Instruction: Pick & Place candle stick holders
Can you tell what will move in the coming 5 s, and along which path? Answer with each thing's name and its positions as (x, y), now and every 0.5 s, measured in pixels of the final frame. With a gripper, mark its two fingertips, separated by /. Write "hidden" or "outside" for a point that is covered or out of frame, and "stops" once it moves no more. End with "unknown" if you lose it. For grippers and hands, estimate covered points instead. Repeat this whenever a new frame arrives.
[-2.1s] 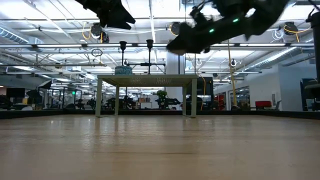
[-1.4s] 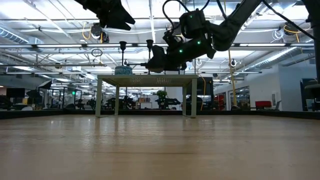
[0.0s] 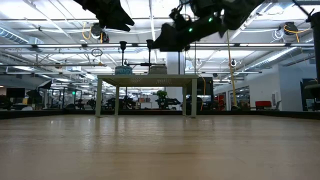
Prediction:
white and purple patterned candle tin: hidden hidden hidden hidden hidden hidden hidden hidden hidden (276, 114) (252, 94)
robot's right gripper: (154, 46)/(162, 49) (197, 34)/(193, 41) outside/(290, 40) outside outside outside outside outside outside/(285, 104) (263, 117)/(253, 116) (238, 98)/(241, 99)

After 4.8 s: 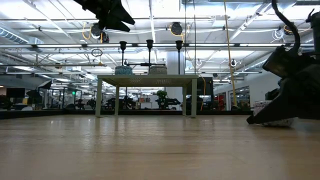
white and purple patterned candle tin: (274, 114) (219, 65) (199, 59) (188, 64) (180, 69) stops
robot's left gripper: (130, 30)/(134, 24) (132, 27)/(136, 20) (133, 26)/(136, 19) (133, 25)/(136, 18) (132, 28)/(135, 21) (132, 27)/(135, 20) (132, 27)/(135, 20) (133, 27)/(135, 20) (125, 30)/(126, 26) (111, 27)/(111, 26) (102, 38)/(102, 38)
robot's right gripper: (265, 116)/(258, 118) (198, 61)/(206, 63) (166, 68)/(175, 66) (168, 74)/(176, 73) (166, 70)/(173, 67) (171, 74)/(179, 72) (166, 68)/(174, 68) (169, 50)/(177, 50) (194, 19)/(195, 23) (218, 23)/(218, 23) (235, 34)/(235, 34)

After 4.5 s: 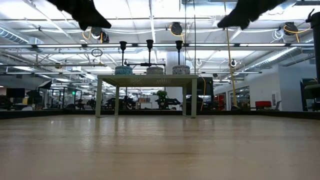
robot's left gripper: (111, 27)/(111, 26) (102, 38)/(102, 38) (98, 49)/(98, 49) (96, 52)/(96, 52) (96, 55)/(96, 55) (94, 66)/(94, 66) (89, 57)/(89, 57) (81, 46)/(80, 46) (83, 54)/(83, 54) (84, 61)/(84, 60) (85, 60)/(85, 60)
robot's right gripper: (218, 23)/(218, 23) (235, 34)/(235, 34) (245, 38)/(245, 38) (247, 40)/(247, 40) (246, 50)/(246, 50) stops

